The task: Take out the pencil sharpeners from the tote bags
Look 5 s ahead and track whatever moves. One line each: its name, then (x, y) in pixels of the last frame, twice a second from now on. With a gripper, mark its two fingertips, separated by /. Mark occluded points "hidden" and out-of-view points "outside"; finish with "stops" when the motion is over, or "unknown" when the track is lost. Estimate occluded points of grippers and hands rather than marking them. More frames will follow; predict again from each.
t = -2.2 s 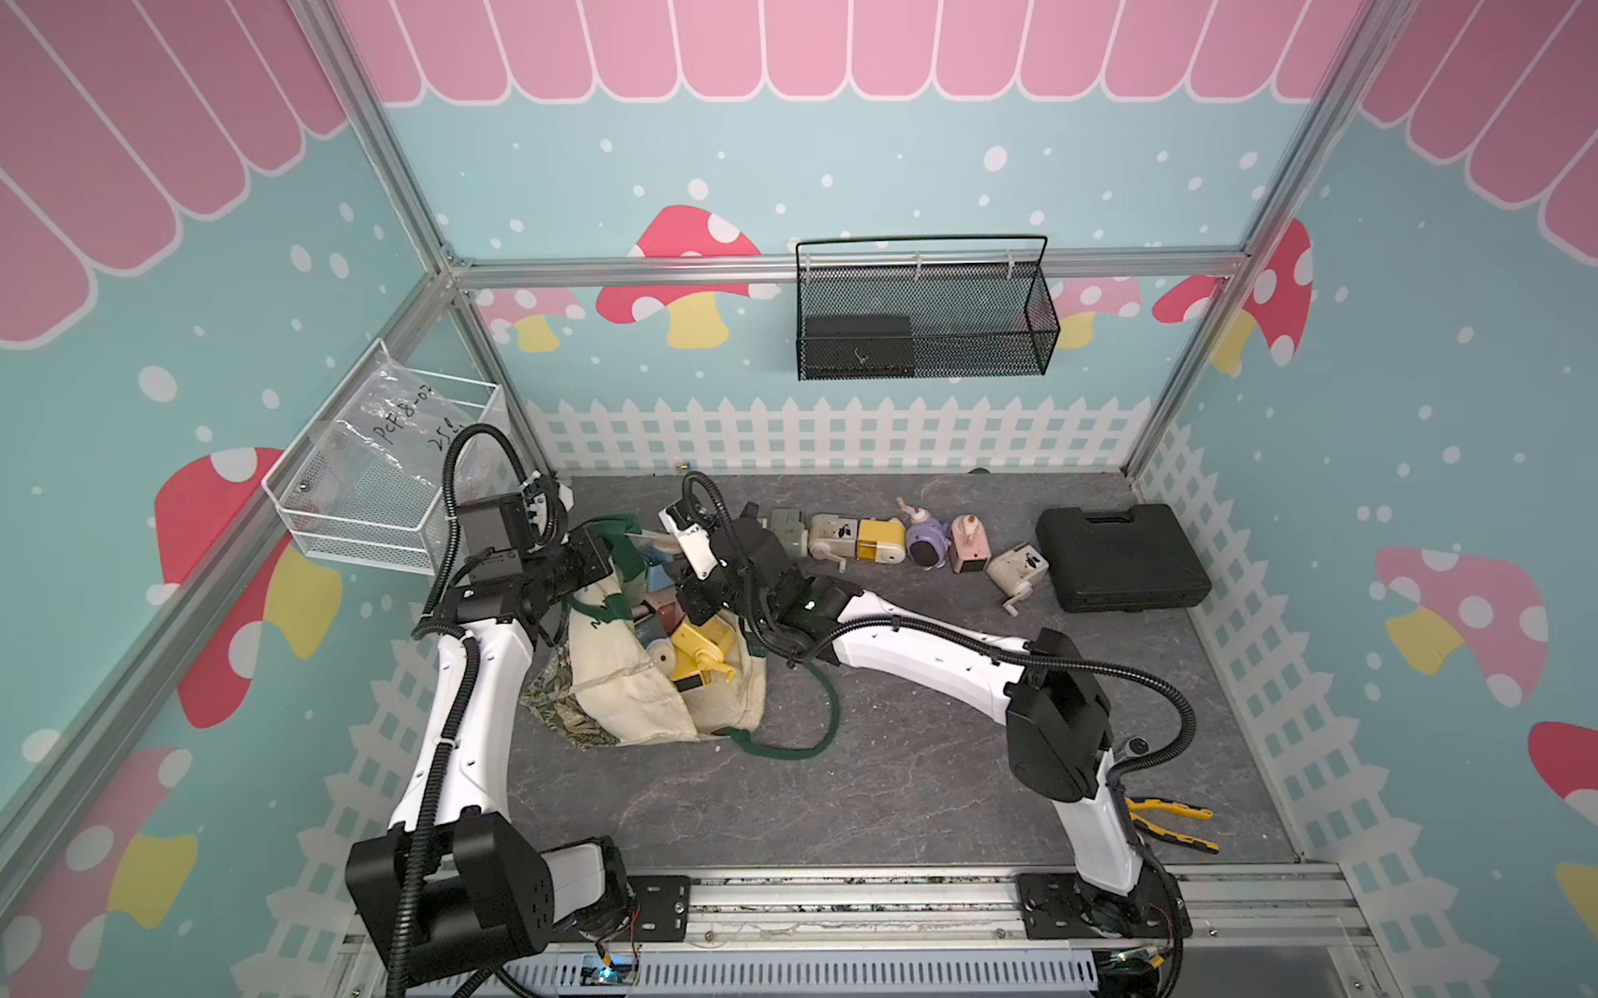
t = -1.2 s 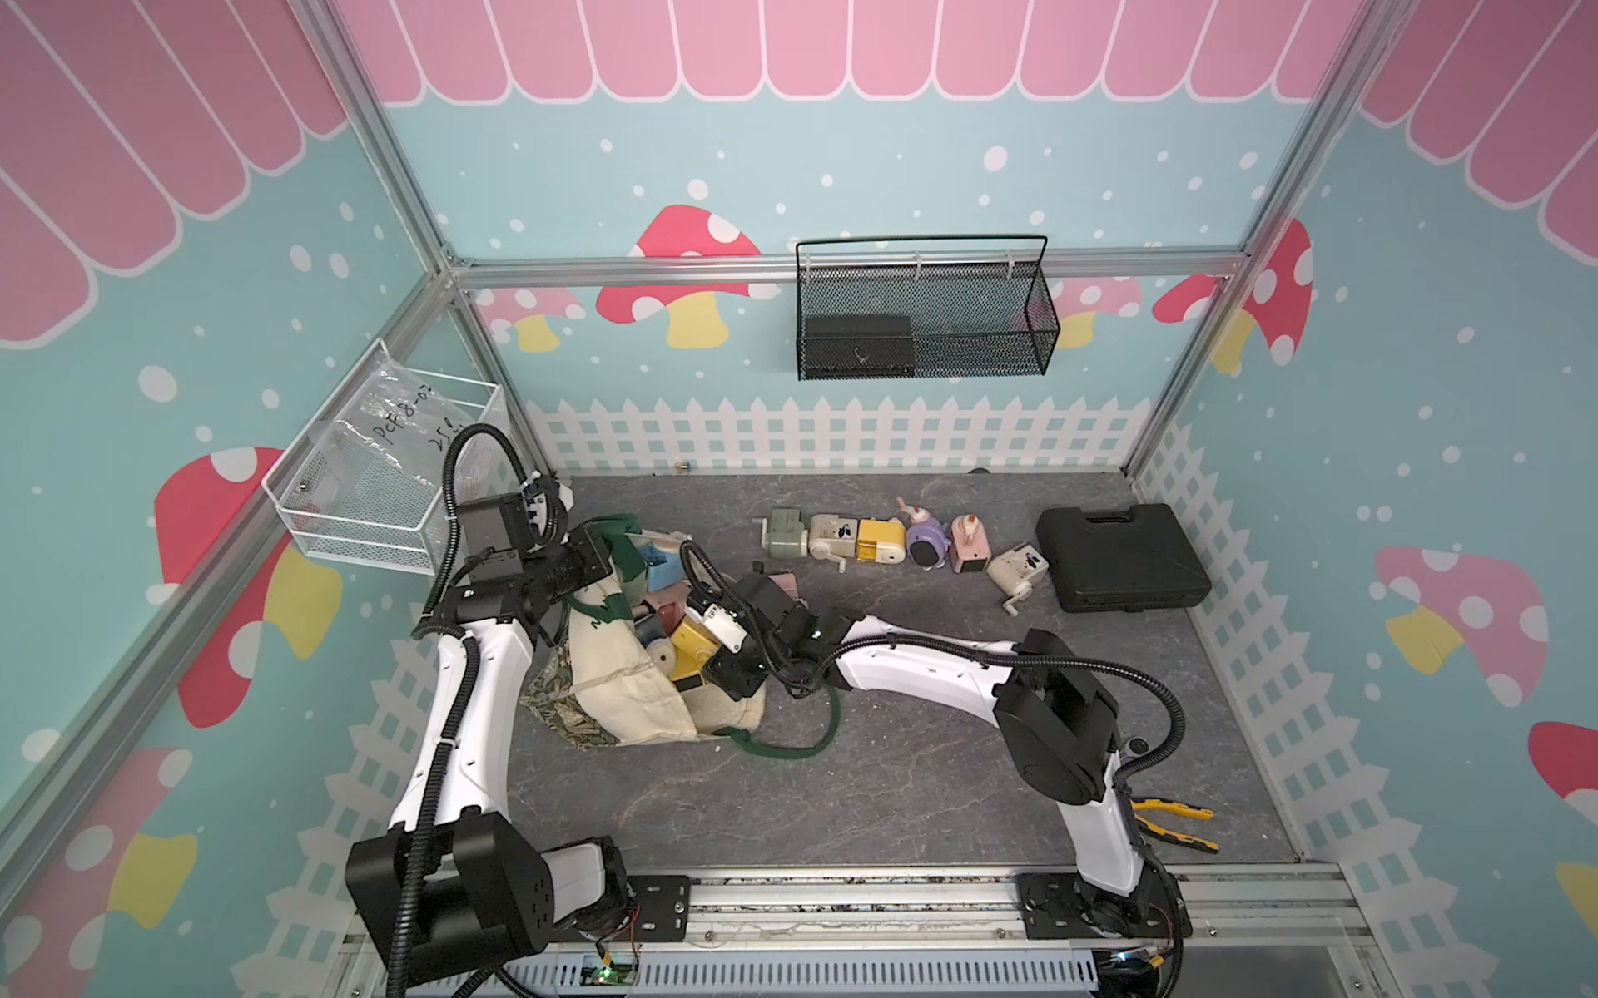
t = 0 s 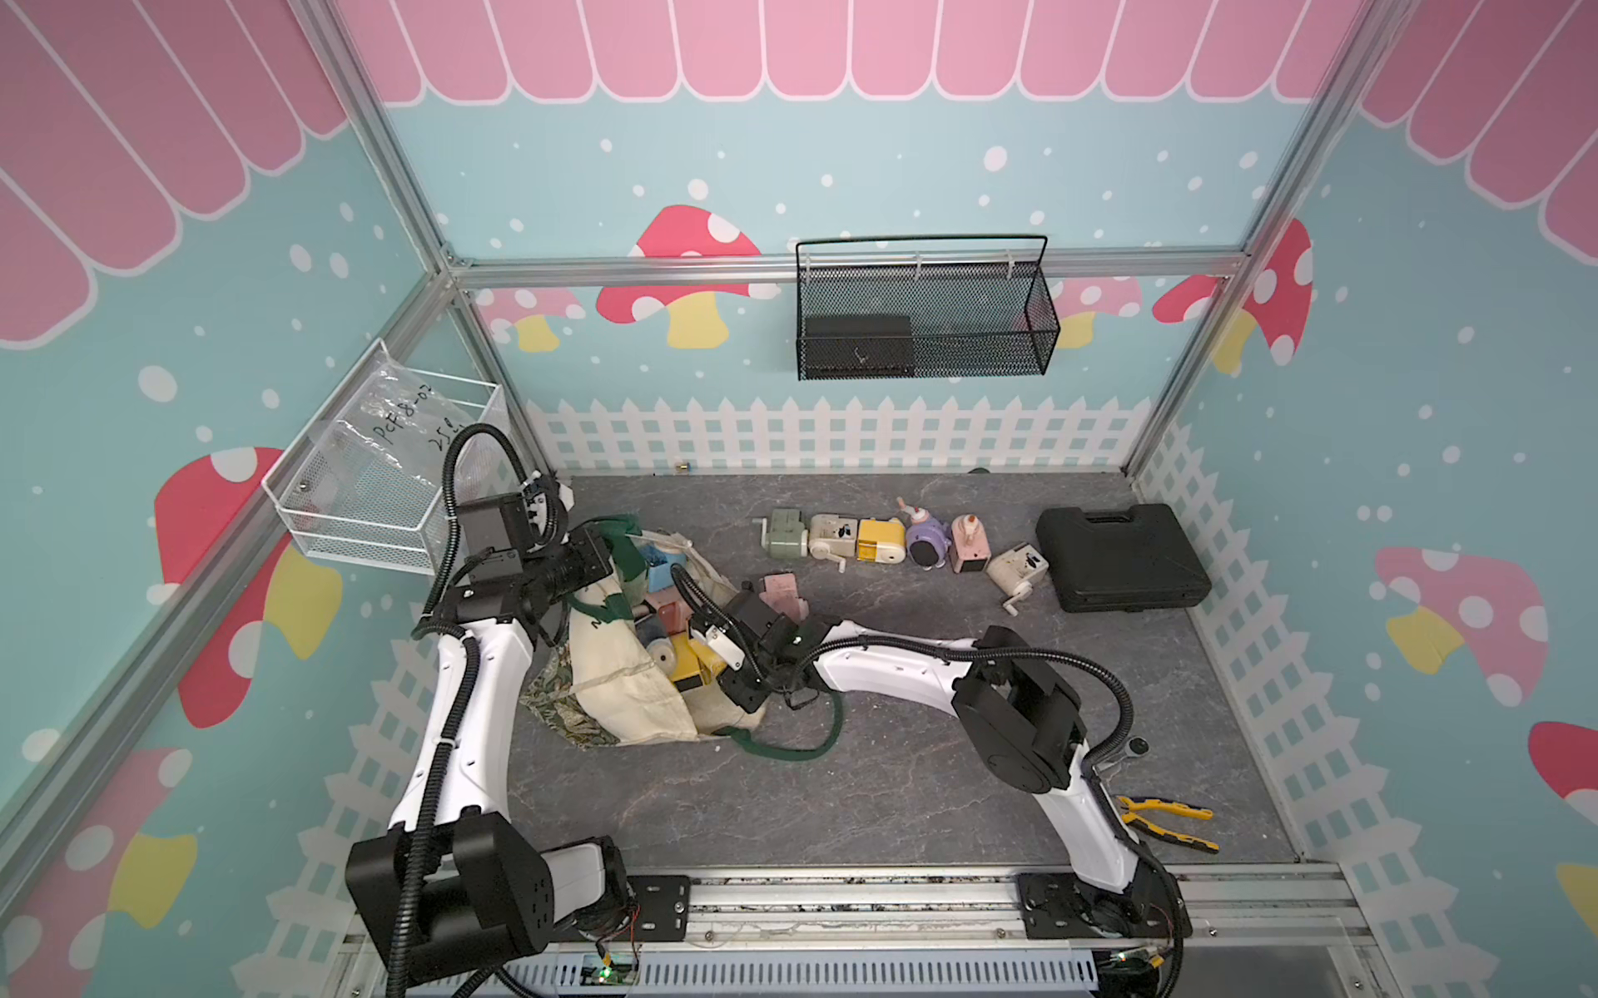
yellow pencil sharpener: (709, 656) (711, 653) (715, 656) hidden hidden (720, 635) (741, 620) (812, 611) (844, 608) (829, 609) (828, 610)
robot's right gripper: (725, 690)/(741, 672) (726, 689)/(749, 664) (692, 648)/(733, 615) (695, 650)/(729, 625) (705, 641)/(731, 623) (707, 647)/(731, 625) (749, 640)/(769, 615) (857, 598)/(878, 588) (839, 602)/(858, 597) (825, 602)/(842, 598) (825, 604)/(852, 596)

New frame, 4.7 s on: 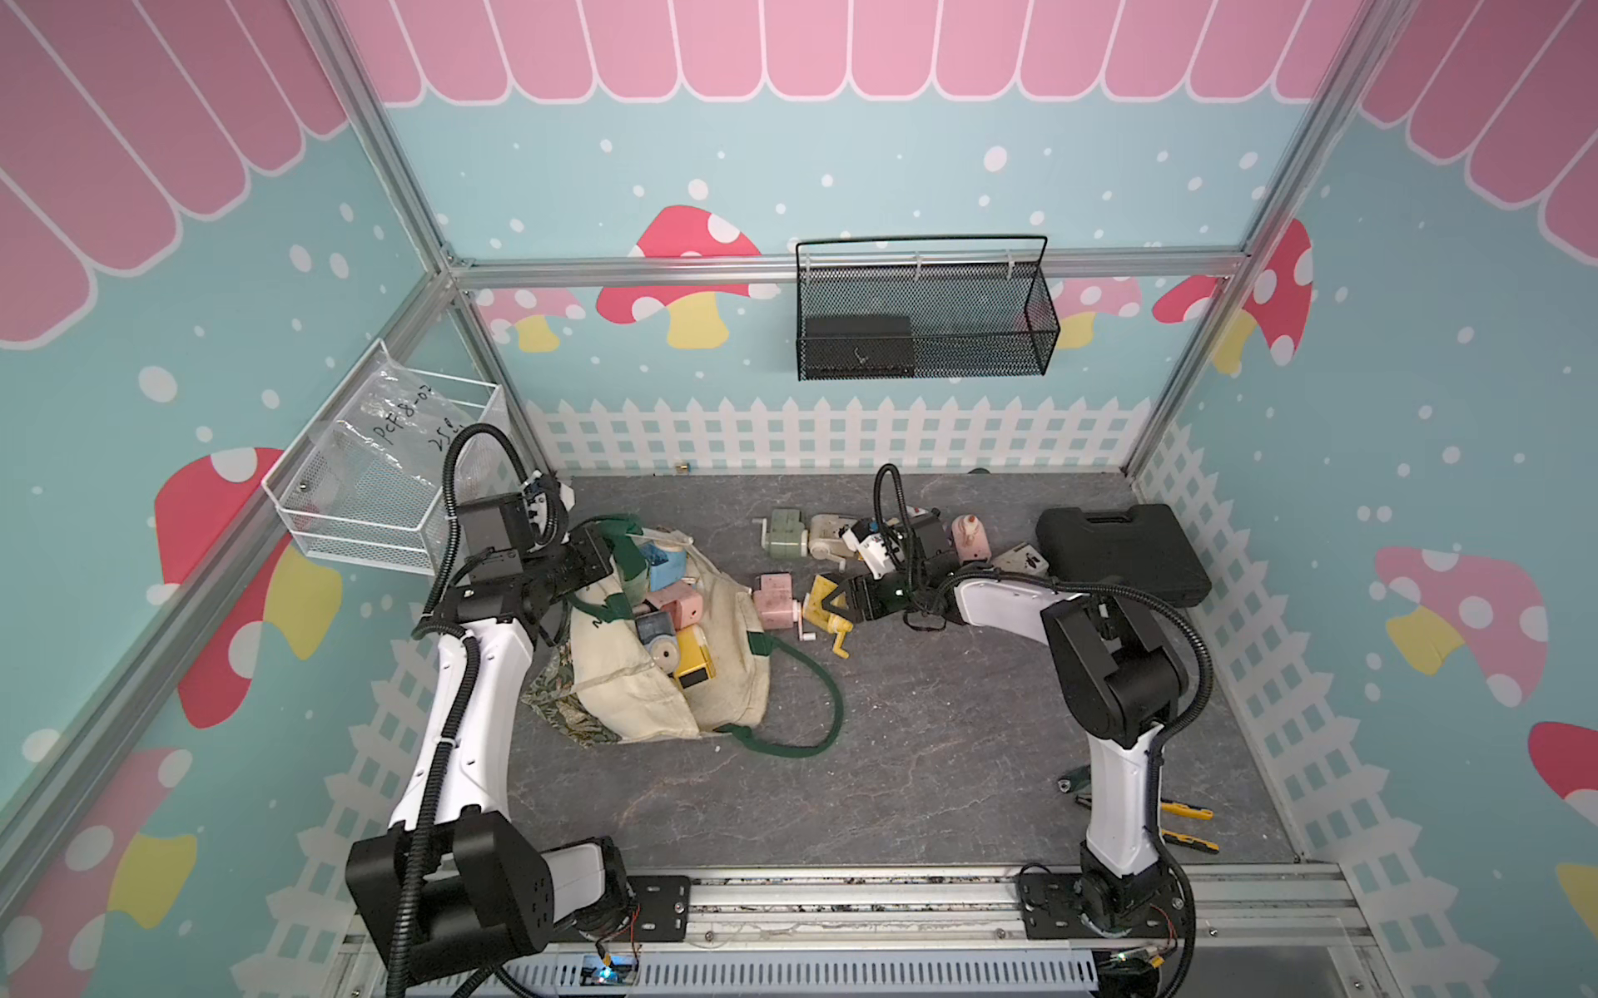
cream tote bag with green handles: (664, 639) (664, 639) (664, 639) (664, 639) (664, 639) (662, 643) (651, 667) (636, 671) stops
pale blue pencil sharpener: (657, 636) (657, 636) (657, 636) (657, 636) (657, 636) (657, 642) (660, 670) (646, 676) (641, 669) hidden hidden
yellow and black pencil sharpener: (692, 656) (692, 656) (692, 656) (692, 656) (692, 656) (690, 664) (684, 703) (668, 713) (665, 705) hidden hidden
salmon pencil sharpener: (679, 604) (679, 604) (679, 604) (679, 604) (679, 604) (679, 604) hidden hidden (674, 654) hidden hidden
robot's right gripper: (823, 604)/(846, 598) (827, 600)/(855, 592) (824, 595)/(854, 586) (836, 581)/(867, 565) (756, 626)/(783, 593) (743, 625)/(744, 623) (713, 709)/(714, 707) (676, 709)/(676, 708) (704, 692)/(720, 662) (628, 694)/(656, 664) (625, 715)/(662, 690)

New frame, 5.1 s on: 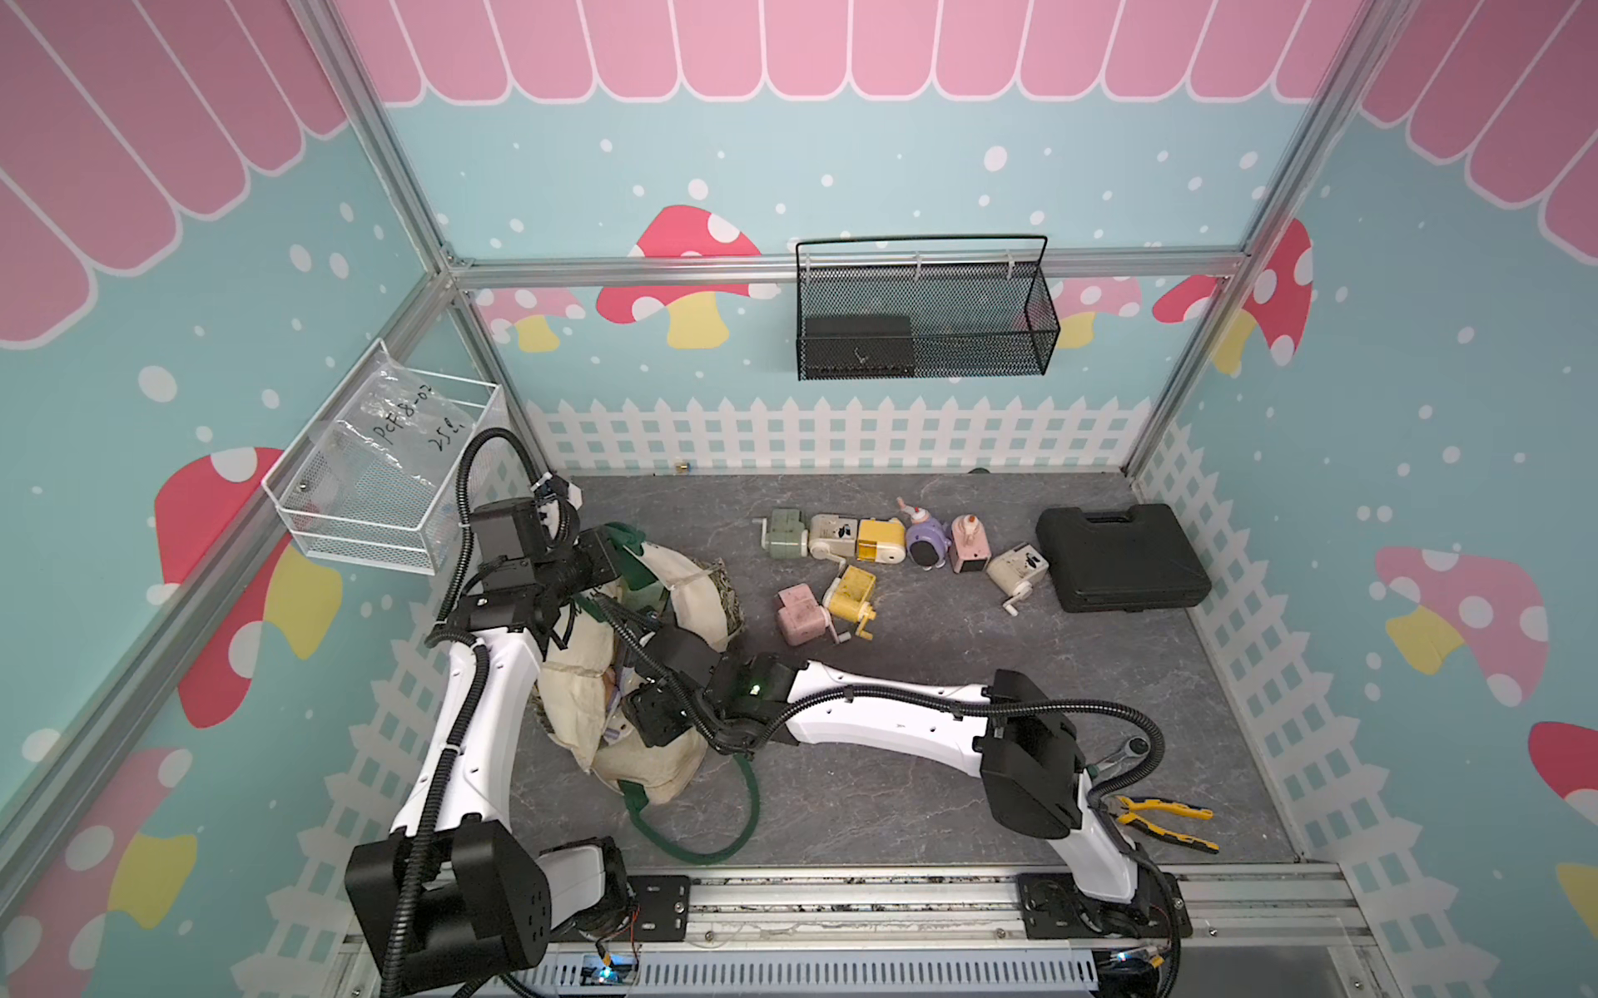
pale blue pencil sharpener: hidden hidden hidden hidden hidden hidden hidden (672, 685) (726, 668) (853, 615) (916, 600)
robot's right gripper: (626, 710)/(667, 685) (604, 672)/(670, 655) (622, 675)/(674, 675) (618, 657)/(669, 660) (622, 650)/(664, 650) (620, 659)/(656, 648) (619, 664)/(656, 647) (652, 710)/(683, 684) (715, 699)/(740, 664) (858, 605)/(886, 594) (910, 592)/(936, 596)

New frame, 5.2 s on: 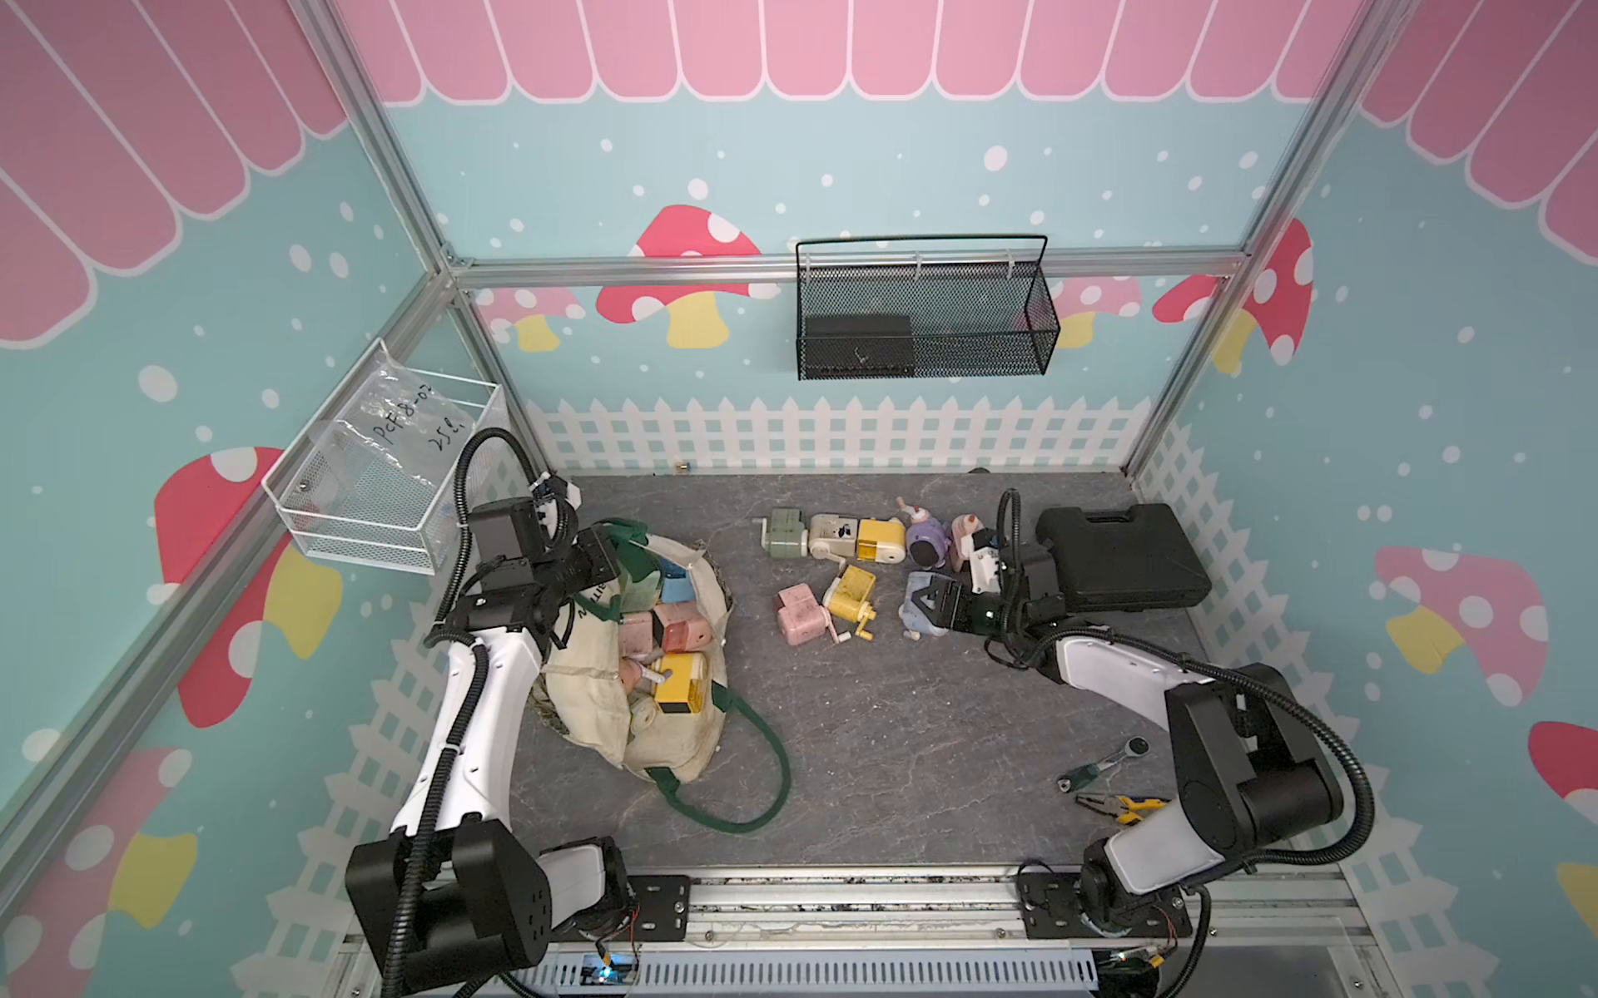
pale blue pencil sharpener: (924, 604) (909, 604) (888, 600) stops
robot's right gripper: (915, 596)/(939, 602) (898, 598)/(920, 607) (879, 593)/(898, 601) (864, 591)/(883, 599) (869, 589)/(909, 599) (901, 561)/(951, 562) (959, 559)/(997, 561) (846, 568)/(865, 558) (692, 658)/(707, 641) (660, 703)/(672, 683) (662, 702)/(677, 680)

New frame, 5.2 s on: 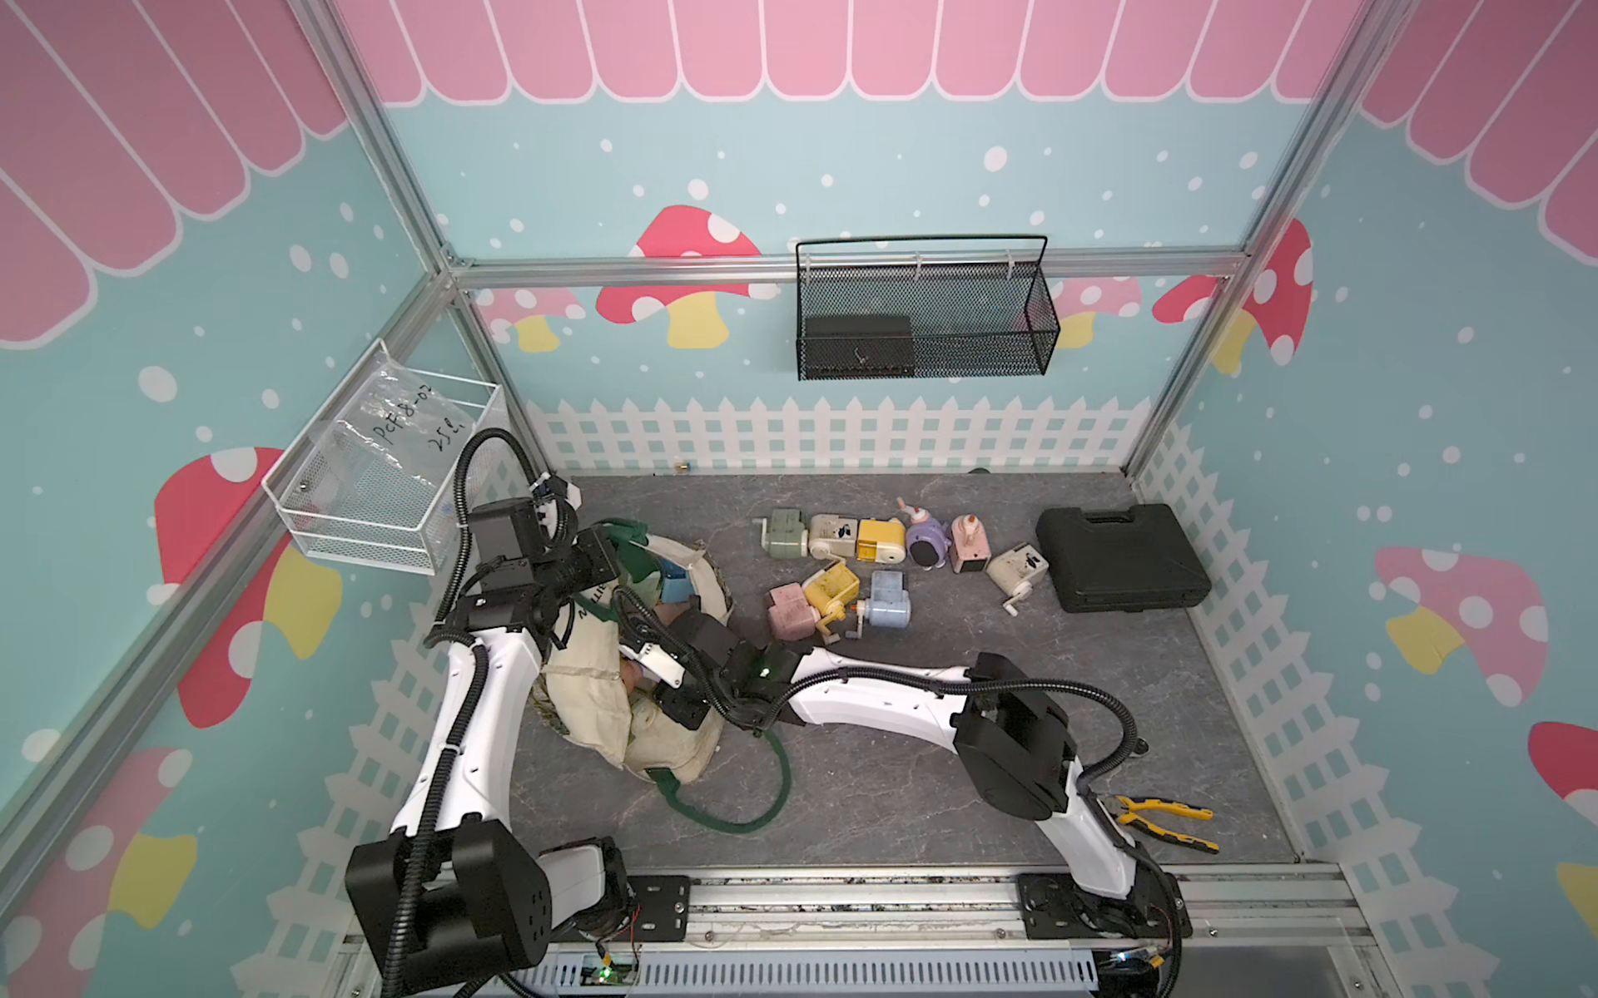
robot's right gripper: (650, 697)/(668, 670) (645, 688)/(663, 661) (653, 695)/(673, 664) (656, 681)/(680, 652) (648, 671)/(669, 647) (655, 663)/(665, 651) (664, 665)/(670, 658) (637, 687)/(662, 652) (581, 690)/(610, 643) (602, 699)/(636, 648) (611, 701)/(645, 646)

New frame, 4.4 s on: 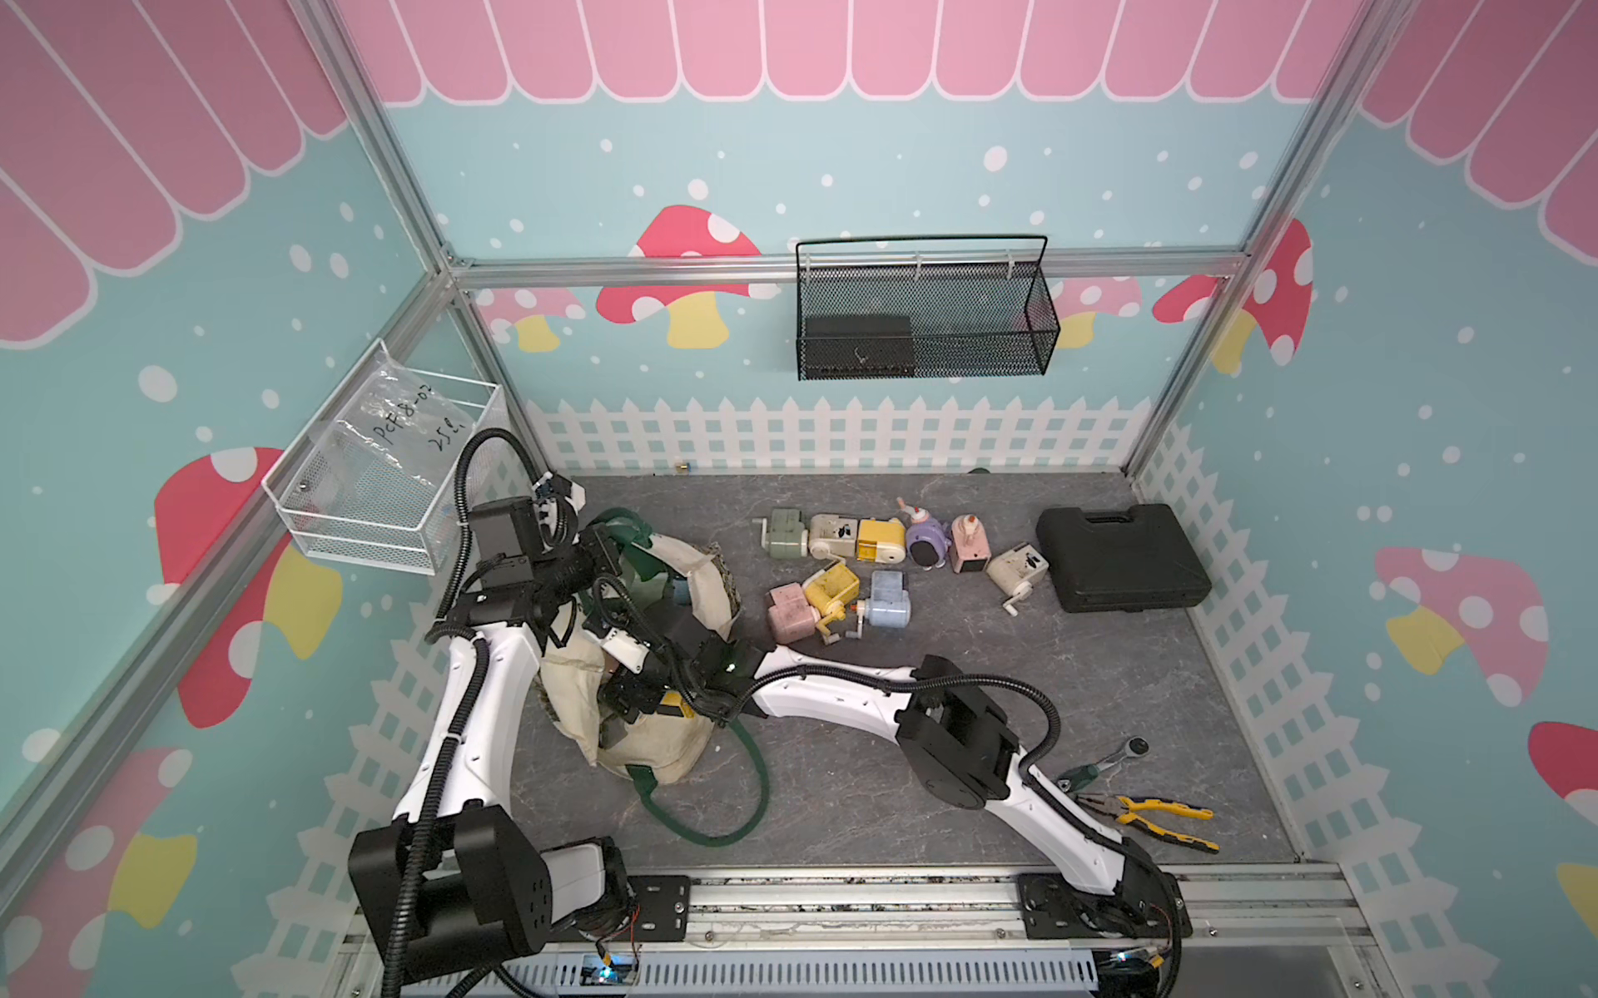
robot's right gripper: (591, 692)/(625, 641) (613, 702)/(648, 647) (594, 690)/(629, 635) (577, 683)/(608, 630) (584, 684)/(608, 643) (621, 693)/(638, 662) (614, 693)/(644, 647) (582, 686)/(614, 632) (608, 672)/(642, 634) (645, 665)/(675, 633) (633, 661)/(672, 618)

